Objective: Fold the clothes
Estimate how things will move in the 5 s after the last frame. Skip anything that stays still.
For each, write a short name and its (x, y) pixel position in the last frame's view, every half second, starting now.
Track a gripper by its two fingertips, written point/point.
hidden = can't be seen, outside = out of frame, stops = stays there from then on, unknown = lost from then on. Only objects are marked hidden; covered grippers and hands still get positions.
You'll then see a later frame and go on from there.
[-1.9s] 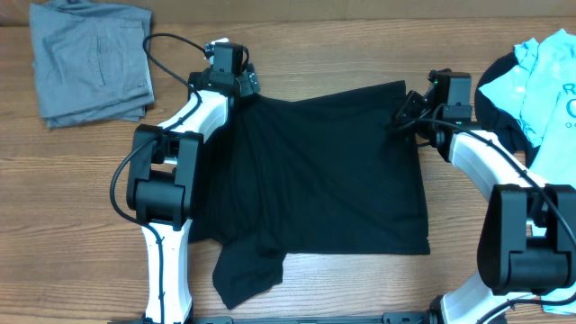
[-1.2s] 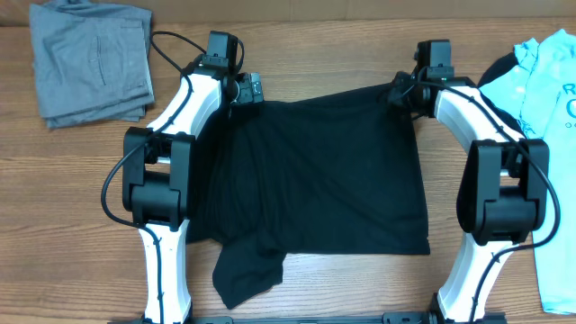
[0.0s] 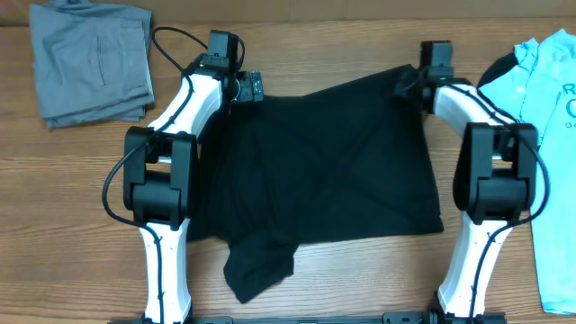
black t-shirt: (314, 172) (333, 165) (340, 162) (340, 162) (340, 162) (329, 158) (314, 154) stops
robot's left gripper: (222, 94)/(258, 88) (228, 78)/(264, 75) (213, 43)/(256, 41) (241, 100)/(254, 99) (266, 140)/(267, 140) (237, 141)/(241, 140) (206, 125)/(215, 122) (207, 86)/(220, 82) (236, 91)/(255, 90) (204, 172)/(251, 169) (214, 187)/(239, 182)
robot's right gripper: (413, 88)/(413, 88) (448, 95)/(456, 100) (459, 71)/(491, 95) (459, 78)/(484, 95) (435, 135)/(440, 138) (434, 149)/(435, 150) (425, 140)/(429, 143) (439, 103)/(454, 114) (410, 108)/(456, 131) (394, 138)/(431, 156) (389, 176)/(406, 184)

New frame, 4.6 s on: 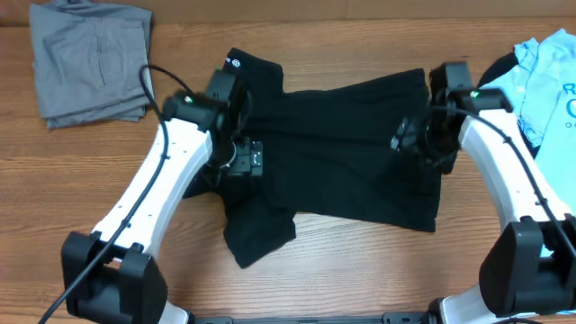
robot's left gripper: (211, 175)/(255, 171) (216, 189)/(234, 185) (221, 201)/(223, 201) (218, 214)/(218, 214) (203, 199)/(206, 198) (188, 205)/(230, 193) (224, 239)/(264, 238) (245, 260)/(285, 265) (243, 268)/(281, 273) stops
robot's right gripper: (395, 149)/(426, 164) (390, 179)/(403, 187) (403, 192)/(403, 192) (419, 196)/(419, 196) (441, 202)/(441, 202) (425, 183)/(442, 199) (407, 190)/(437, 217) (407, 187)/(437, 216) (407, 187)/(437, 215) (406, 195)/(436, 223) (408, 213)/(430, 243)

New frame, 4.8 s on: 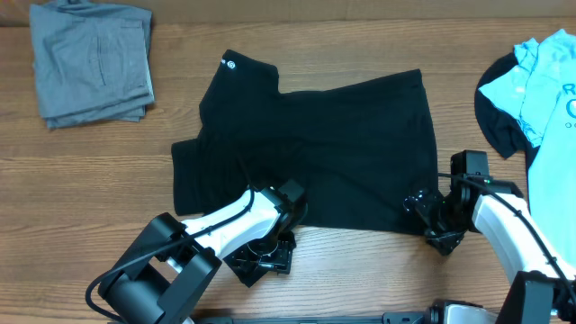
black t-shirt: (306, 160) (306, 160) (307, 161) (308, 163) (308, 163) (307, 159) (307, 151) (306, 145) (305, 143) stops
robot's left gripper: (247, 271)/(278, 274) (247, 271)/(278, 274) (256, 274)/(265, 276) (253, 281)/(253, 281) (258, 283)/(258, 283) (256, 278)/(258, 279) (254, 214)/(254, 214) (258, 170)/(260, 171) (232, 157)/(234, 158) (223, 143)/(234, 144) (203, 134)/(246, 140)
robot's right gripper: (404, 212)/(428, 242) (411, 217)/(430, 246) (419, 232)/(420, 233) (431, 238)/(431, 238) (437, 230)/(438, 230) (441, 216)/(441, 216) (441, 188)/(441, 188) (435, 167)/(435, 167) (436, 150)/(436, 151) (436, 143)/(436, 143) (426, 124)/(447, 157)

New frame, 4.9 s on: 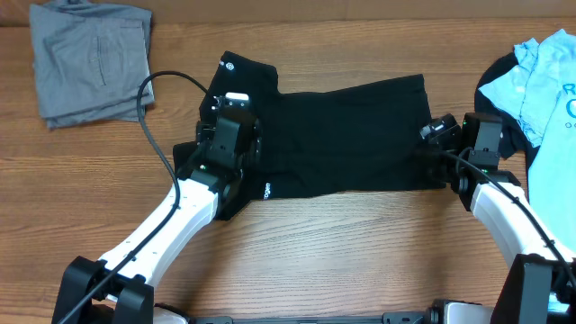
robot's left gripper: (212, 125)/(247, 129) (208, 180)/(252, 181) (225, 208)/(262, 207) (209, 204)/(243, 199) (224, 194)/(237, 193) (208, 177)/(213, 177) (173, 163)/(217, 167) (207, 136)/(250, 131) (245, 152)/(281, 140) (259, 149)/(272, 144) (272, 118)/(272, 118)
robot's right gripper: (430, 123)/(447, 154) (414, 107)/(438, 137) (403, 119)/(427, 148) (405, 121)/(430, 149) (407, 125)/(433, 154) (407, 130)/(432, 156) stops

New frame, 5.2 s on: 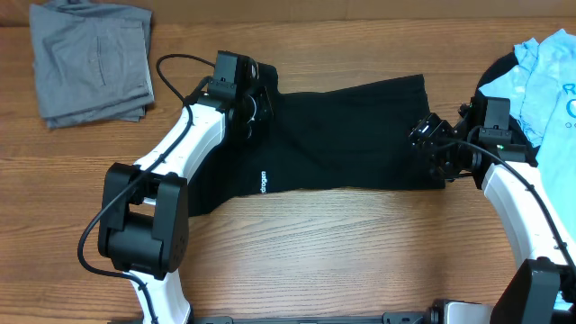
black t-shirt: (302, 140) (302, 140) (302, 140) (302, 140) (297, 145) (292, 149) stops
robot's left gripper: (272, 107)/(272, 107) (250, 126)/(276, 115) (236, 158)/(236, 158) (227, 183)/(229, 183) (194, 194)/(194, 194) (182, 199)/(182, 199) (188, 173)/(204, 167) (204, 188)/(221, 183) stops
robot's right gripper: (407, 131)/(431, 157) (407, 132)/(431, 157) (418, 152)/(418, 152) (414, 170)/(414, 171) (421, 179)/(421, 179) (446, 179)/(446, 179) (429, 153)/(443, 170) (415, 165)/(430, 179) (411, 173)/(416, 177) (414, 176)/(417, 179) (418, 179)/(419, 179)

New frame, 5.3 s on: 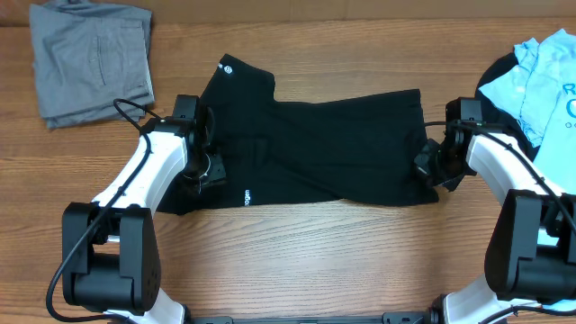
robot's left gripper: (204, 185)/(221, 180) (204, 185)/(221, 180) (204, 185)/(221, 180) (204, 185)/(221, 180) (205, 181)/(222, 176) (244, 174)/(244, 174) (241, 179)/(241, 179) (221, 191)/(221, 191) (201, 196)/(203, 196) (229, 164)/(260, 156) (237, 166)/(262, 162)
robot's right gripper: (421, 176)/(422, 176) (422, 172)/(426, 174) (425, 174)/(425, 174) (428, 156)/(432, 159) (435, 145)/(437, 147) (408, 159)/(408, 159) (401, 180)/(401, 180) (409, 185)/(409, 185) (428, 183)/(428, 184) (407, 159)/(431, 182) (405, 158)/(430, 182)

